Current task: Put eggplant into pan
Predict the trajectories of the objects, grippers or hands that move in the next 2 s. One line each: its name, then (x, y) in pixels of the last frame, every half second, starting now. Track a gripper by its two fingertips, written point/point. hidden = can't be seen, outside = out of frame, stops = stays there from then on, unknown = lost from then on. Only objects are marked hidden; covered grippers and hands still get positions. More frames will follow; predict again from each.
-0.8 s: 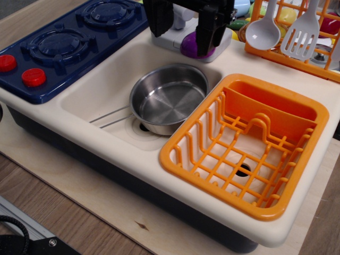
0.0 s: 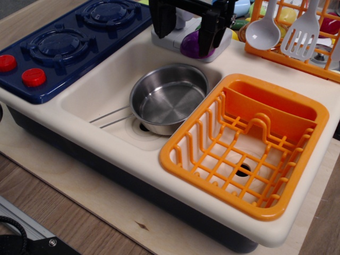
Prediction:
purple toy eggplant: (198, 44) (198, 44) (197, 44) (196, 51) (194, 64)
black robot gripper: (161, 38)/(203, 56) (166, 41)/(206, 59) (172, 45)/(209, 61) (173, 55)/(210, 70) (172, 68)/(209, 83)

